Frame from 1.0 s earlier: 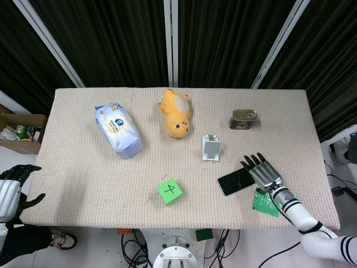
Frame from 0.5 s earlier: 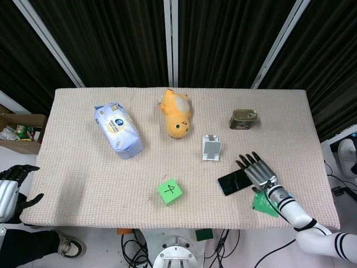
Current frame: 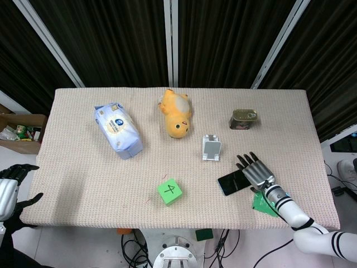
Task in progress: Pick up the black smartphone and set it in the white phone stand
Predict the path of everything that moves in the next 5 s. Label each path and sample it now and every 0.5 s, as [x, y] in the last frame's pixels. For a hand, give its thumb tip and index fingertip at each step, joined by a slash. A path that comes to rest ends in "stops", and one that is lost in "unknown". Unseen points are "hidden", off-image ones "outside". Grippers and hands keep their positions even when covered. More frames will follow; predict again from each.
black smartphone: [238, 180] [237, 181] [234, 181] [232, 180] [232, 172] [233, 161] [228, 154] [223, 149] [220, 148] [217, 149] [216, 149]
right robot hand: [251, 189]/[237, 164] [250, 188]/[237, 166] [247, 188]/[237, 166] [246, 186]/[235, 165] [244, 178]/[233, 161] [237, 167]/[225, 159] [229, 159]/[218, 156] [224, 154]/[213, 152] [220, 153]/[208, 151] [218, 154]/[205, 152] [216, 154]/[203, 152]

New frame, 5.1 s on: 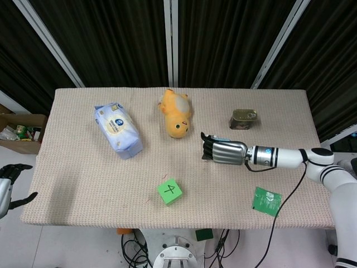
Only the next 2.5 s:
right robot hand: [216, 154]/[203, 152] [218, 154]/[205, 151] [217, 154]/[204, 151] [217, 153]/[200, 146] [241, 157]/[226, 141] [273, 167]/[264, 141]

